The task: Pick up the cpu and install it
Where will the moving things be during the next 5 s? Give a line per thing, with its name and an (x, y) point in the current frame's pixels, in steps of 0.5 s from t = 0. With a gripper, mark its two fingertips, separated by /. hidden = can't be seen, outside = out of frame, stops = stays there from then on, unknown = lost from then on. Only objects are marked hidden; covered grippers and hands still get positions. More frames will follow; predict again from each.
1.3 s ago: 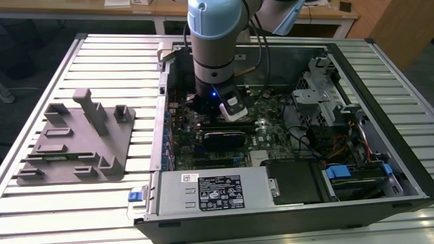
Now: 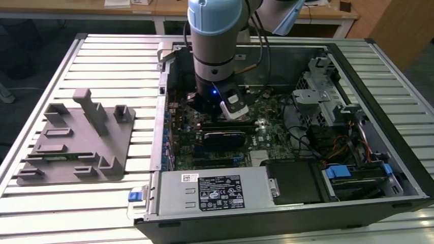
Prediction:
gripper: (215, 121)/(215, 121) (215, 120)/(215, 120) (215, 117)/(215, 117) (216, 116)/(216, 116) (219, 116)/(219, 116) (223, 116)/(223, 116) (226, 115)/(226, 115) (228, 112)/(228, 112) (230, 110)/(230, 110) (232, 109)/(232, 109) (232, 107)/(232, 107)

